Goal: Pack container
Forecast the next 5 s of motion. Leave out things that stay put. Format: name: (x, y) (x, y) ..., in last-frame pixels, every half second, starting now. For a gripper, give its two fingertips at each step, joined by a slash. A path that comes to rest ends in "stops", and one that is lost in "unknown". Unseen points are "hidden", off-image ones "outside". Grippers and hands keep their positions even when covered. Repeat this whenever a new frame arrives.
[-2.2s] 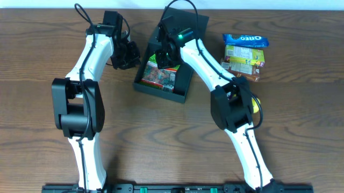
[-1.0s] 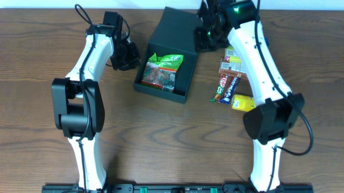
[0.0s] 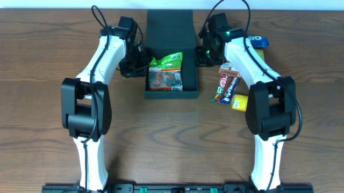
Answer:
right gripper: (196, 62)/(197, 64) (198, 49)/(199, 52) (173, 66)/(175, 69) (168, 74)/(170, 77) (168, 76)/(170, 79) (219, 23)/(221, 29) (233, 27)/(249, 34) (230, 18)/(253, 34) (229, 13)/(251, 38) (233, 16)/(252, 44) (236, 24)/(251, 50)

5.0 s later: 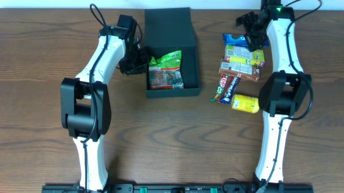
blue Oreo pack: (246, 41) (246, 41) (246, 41) (245, 39) (246, 36) (247, 32) (231, 35) (184, 55) (186, 63) (188, 70) (188, 70)
left gripper: (146, 70)/(147, 67) (146, 70)/(147, 67) (146, 70)/(147, 67) (146, 70)/(147, 67) (145, 71)/(147, 68) (145, 71)/(147, 69) (134, 70)/(137, 67) (126, 71)/(129, 69) stops
right gripper: (236, 24)/(251, 50) (242, 26)/(254, 52) (243, 26)/(255, 51) (247, 30)/(256, 50) (251, 27)/(258, 42) (254, 25)/(259, 34) (236, 23)/(242, 31) (180, 43)/(189, 47) (178, 52)/(190, 55) (176, 59)/(191, 60) (197, 45)/(213, 44)

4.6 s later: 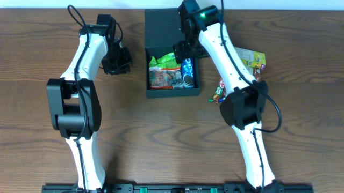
yellow-green snack carton: (246, 57) (246, 57) (246, 57) (246, 57) (246, 57) (246, 57) (246, 57) (245, 57) (243, 54) (239, 51) (233, 49)
left gripper: (126, 71)/(129, 69) (124, 73)/(131, 69) (120, 75)/(133, 68) (117, 75)/(136, 67) stops
right gripper: (176, 58)/(192, 58) (205, 40)/(221, 39) (234, 37)/(255, 40) (247, 42)/(271, 48) (254, 47)/(275, 57) (258, 51)/(273, 66) (257, 53)/(265, 69) (256, 52)/(264, 66) (256, 52)/(262, 63) (252, 53)/(256, 60) (245, 54)/(249, 59)

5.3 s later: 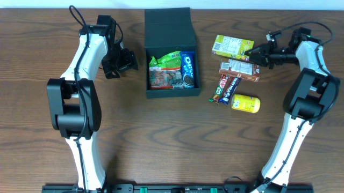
yellow-green snack carton: (233, 48) (239, 27) (211, 24) (177, 37) (170, 47) (170, 53) (168, 57) (167, 61) stops
left gripper: (118, 77)/(137, 68) (118, 77)/(137, 68) (113, 77)/(133, 69) (105, 78)/(125, 69) (103, 78)/(123, 69) (103, 78)/(123, 69) (103, 78)/(123, 69) (103, 78)/(123, 69) (103, 78)/(123, 69) (108, 76)/(126, 68) (125, 70)/(134, 65)
right gripper: (245, 53)/(249, 58) (252, 34)/(256, 40) (227, 29)/(232, 35) (193, 39)/(198, 44) (185, 47)/(189, 51) (184, 52)/(189, 56) (181, 52)/(190, 59) (180, 50)/(193, 60) (198, 52)/(200, 54) (186, 57)/(189, 60) (187, 58)/(190, 61)

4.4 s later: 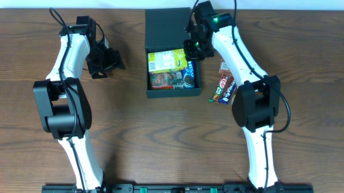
left gripper: (105, 77)/(125, 68) (123, 70)/(133, 65) (138, 65)/(140, 63) (141, 64)/(143, 61) stops
right gripper: (186, 57)/(189, 60) (187, 58)/(190, 61) (187, 60)/(189, 62) (182, 63)/(185, 65) (182, 64)/(184, 66) (179, 61)/(182, 63) (180, 59)/(183, 62) stops

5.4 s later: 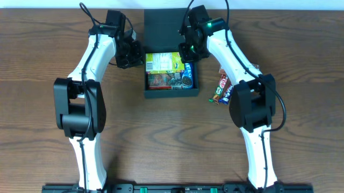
brown snack carton: (239, 69) (239, 69) (239, 69) (239, 69) (239, 69) (239, 69) (239, 68) (237, 66) (240, 54) (230, 36) (187, 54)
left gripper: (142, 64)/(145, 61) (142, 64)/(145, 61) (142, 64)/(145, 61) (142, 64)/(145, 61) (142, 64)/(145, 61) (142, 64)/(145, 61) (142, 64)/(145, 61) (142, 64)/(145, 61) (137, 62)/(139, 59) (124, 56)/(126, 54) (120, 56)/(122, 54)
right gripper: (182, 60)/(184, 63) (214, 48)/(227, 51) (247, 46)/(264, 53) (262, 59)/(277, 71) (254, 69)/(264, 81) (250, 68)/(259, 81) (248, 68)/(257, 79) (248, 67)/(256, 75) (253, 55)/(260, 62) (246, 37)/(254, 45) (203, 50)/(211, 56)

